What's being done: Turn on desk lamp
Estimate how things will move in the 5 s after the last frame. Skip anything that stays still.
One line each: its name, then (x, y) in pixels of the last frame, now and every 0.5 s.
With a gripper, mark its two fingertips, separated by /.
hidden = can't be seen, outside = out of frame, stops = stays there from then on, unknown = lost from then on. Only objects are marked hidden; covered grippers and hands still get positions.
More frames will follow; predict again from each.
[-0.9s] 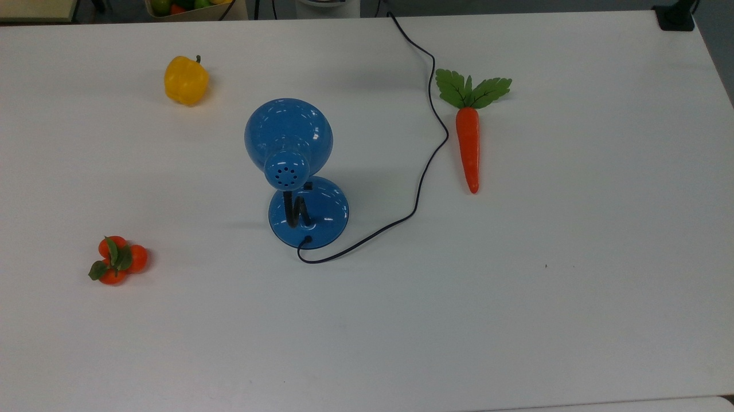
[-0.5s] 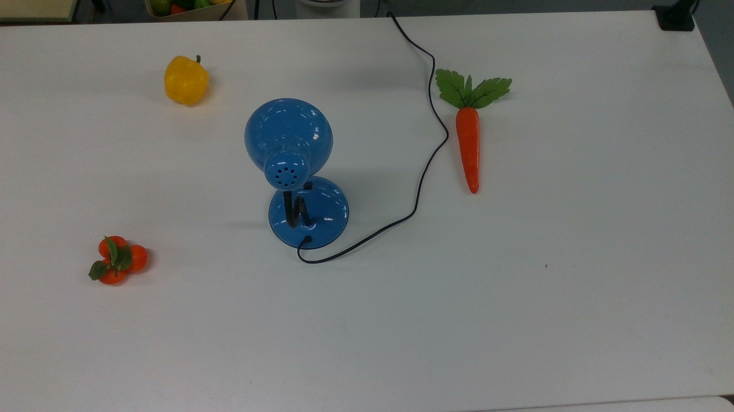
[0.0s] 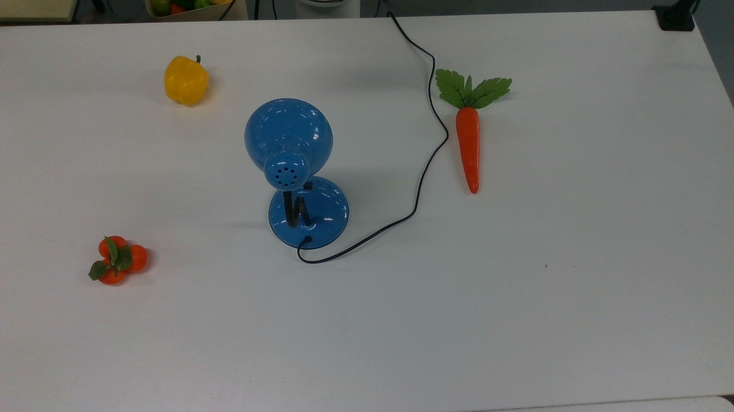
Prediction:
robot gripper: outside outside (287, 6)/(324, 7) (304, 15)/(310, 15) (307, 35)/(313, 35) (308, 78)/(314, 78) (308, 125)/(313, 125) (307, 162)/(313, 162) (305, 182)/(311, 182) (301, 188)/(306, 188) (299, 189)/(305, 189)

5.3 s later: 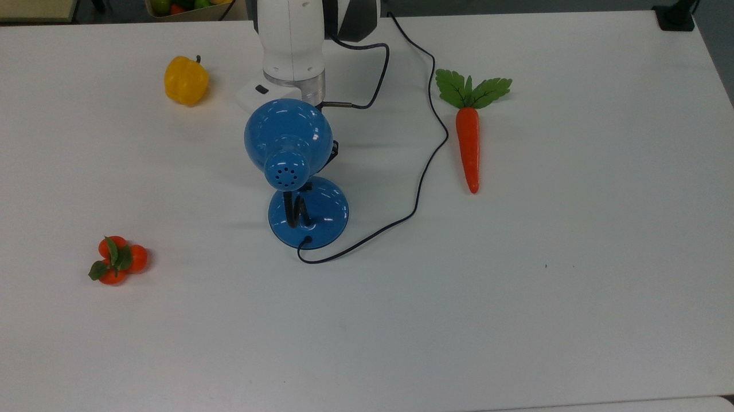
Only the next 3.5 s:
robot gripper: (299, 190)/(305, 190) (298, 192)/(304, 192) (295, 191)/(301, 191) (293, 161)/(299, 161) (292, 104)/(298, 104) (287, 63)/(301, 63) (278, 31)/(306, 33) (259, 19)/(316, 19)

